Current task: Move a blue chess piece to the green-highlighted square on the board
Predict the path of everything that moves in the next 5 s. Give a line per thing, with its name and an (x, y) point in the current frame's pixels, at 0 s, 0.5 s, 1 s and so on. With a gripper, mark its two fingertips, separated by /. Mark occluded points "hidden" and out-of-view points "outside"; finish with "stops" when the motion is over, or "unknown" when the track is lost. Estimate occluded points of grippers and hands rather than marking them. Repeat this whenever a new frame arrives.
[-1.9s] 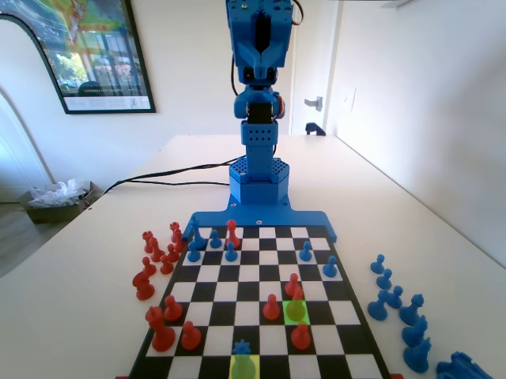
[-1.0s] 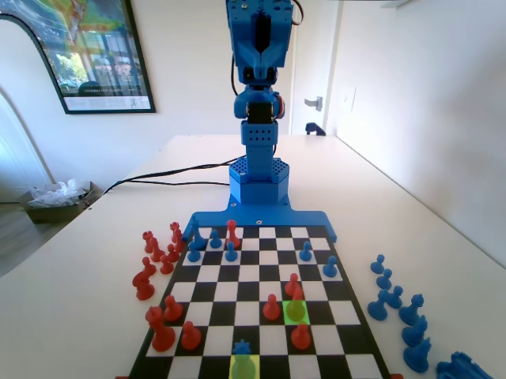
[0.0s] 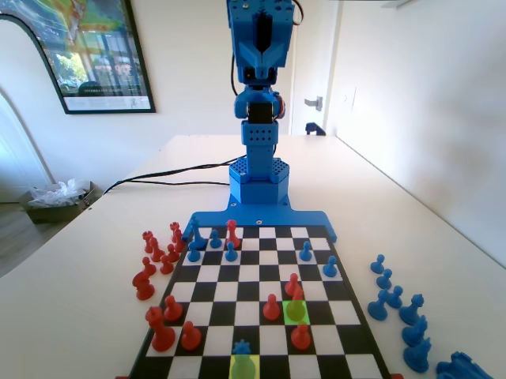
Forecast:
red pawn: (296, 306) (296, 306) (296, 306) (296, 306) (296, 306) (296, 306) (296, 306) (296, 306) (295, 306) (293, 299) (290, 271)
gripper: (256, 99)/(257, 99) (266, 96)/(267, 96) (266, 174)/(266, 174) (277, 226)/(277, 226) (282, 278)/(286, 280) (293, 300)/(305, 306) (293, 308)/(303, 314) (291, 312)/(302, 318) (290, 314)/(299, 319) (291, 316)/(293, 318) (297, 290)/(300, 291)

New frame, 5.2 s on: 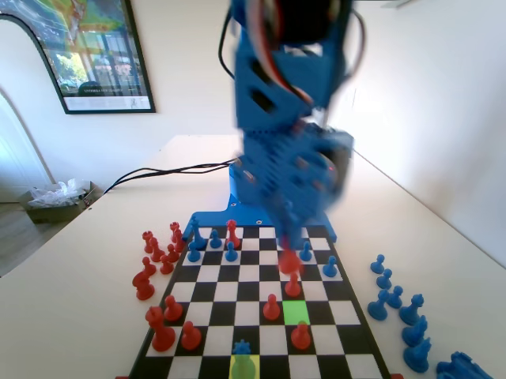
red pawn: (289, 257) (183, 206) (158, 195) (156, 201) (158, 212) (161, 223) (166, 230) (169, 231) stops
gripper: (260, 257)/(262, 258) (174, 215)/(175, 216) (159, 204)/(160, 205) (152, 206)/(152, 207) (157, 221)/(157, 222) (158, 234)/(158, 235) (167, 237)/(168, 238) (165, 239)/(169, 244) (168, 228)/(171, 231) (172, 227)/(176, 231) (213, 234)/(214, 234)

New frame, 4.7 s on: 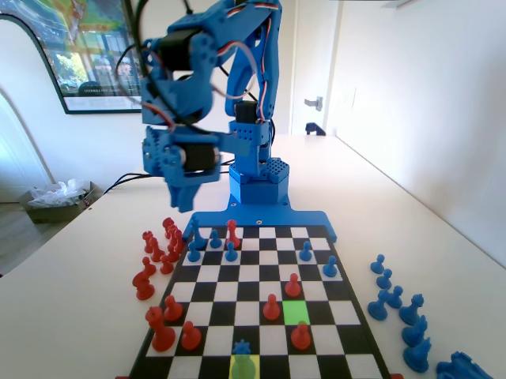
blue queen: (243, 362) (243, 362) (243, 362) (243, 362) (243, 362) (243, 362) (243, 362) (243, 362) (243, 362) (244, 362) (246, 351)
gripper: (185, 229)/(188, 231) (227, 239)/(228, 239) (252, 256)/(255, 257) (251, 281)/(255, 282) (244, 325)/(248, 326) (237, 355)/(242, 356) (228, 372)/(243, 376) outside outside outside (247, 359)/(253, 360)

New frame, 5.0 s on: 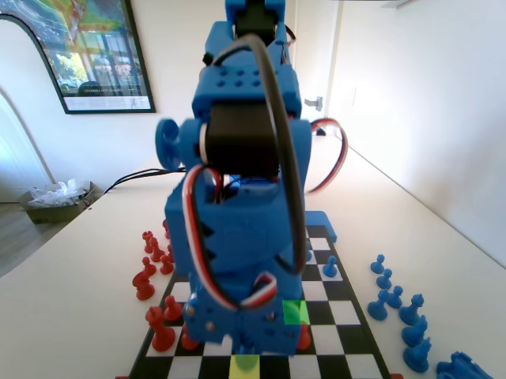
blue queen: (246, 351) (272, 301) (290, 276) (294, 287) (294, 297) (296, 303) stops
gripper: (247, 359)/(253, 360) (272, 295)/(278, 296) (291, 289)/(296, 290) (291, 302)/(297, 303) (299, 315)/(305, 316) (300, 325)/(306, 325) (297, 325)/(302, 325) (296, 318)/(301, 318) (294, 316)/(311, 317) (300, 305)/(320, 306) (289, 218)/(289, 218)

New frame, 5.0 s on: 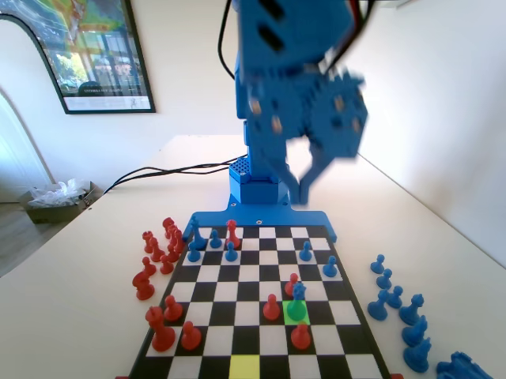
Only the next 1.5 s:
gripper: (289, 218)/(289, 218) (267, 87)/(267, 87) (258, 109)/(259, 109) (256, 98)/(256, 98)

